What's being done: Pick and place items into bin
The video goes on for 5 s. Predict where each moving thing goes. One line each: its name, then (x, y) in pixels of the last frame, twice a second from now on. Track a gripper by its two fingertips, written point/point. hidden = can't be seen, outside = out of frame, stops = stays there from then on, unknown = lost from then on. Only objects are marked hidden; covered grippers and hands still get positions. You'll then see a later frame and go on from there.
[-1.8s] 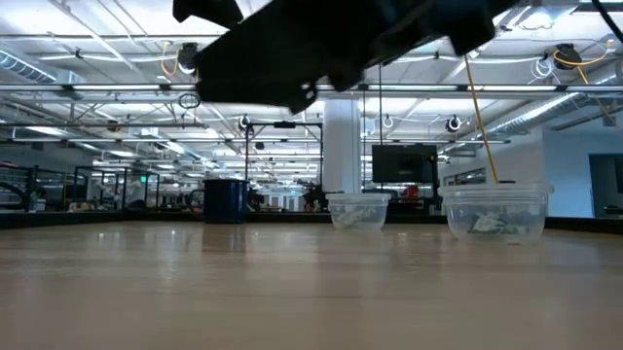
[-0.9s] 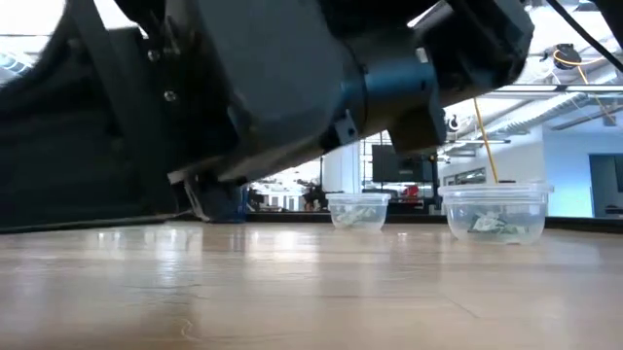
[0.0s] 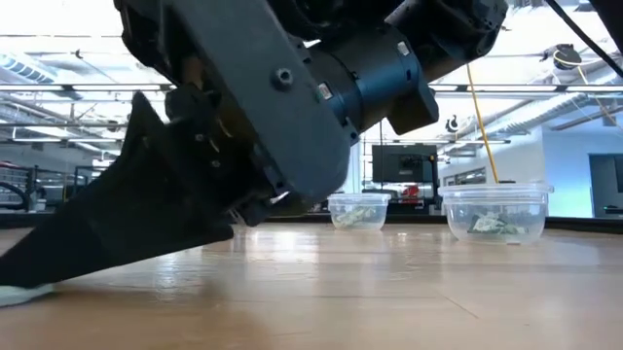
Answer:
small white and green packet: (10, 295) (188, 206) (422, 210) (502, 215) stops
robot's left gripper: (237, 30)/(241, 21) (233, 34)/(237, 26) (233, 34)/(237, 26) (235, 32)/(239, 23) (195, 30)/(197, 19) (117, 33)/(119, 24) (135, 57)/(129, 46) (124, 35)/(114, 21) (134, 64)/(120, 52) stops
robot's right gripper: (84, 305)/(95, 297) (204, 194)/(204, 194) (465, 132)/(465, 132) (499, 173)/(497, 173) (474, 89)/(469, 95) (495, 30)/(488, 41) (516, 46)/(504, 57) (528, 49)/(514, 60) (528, 49)/(514, 59) (528, 66)/(515, 76) (527, 62)/(514, 73)

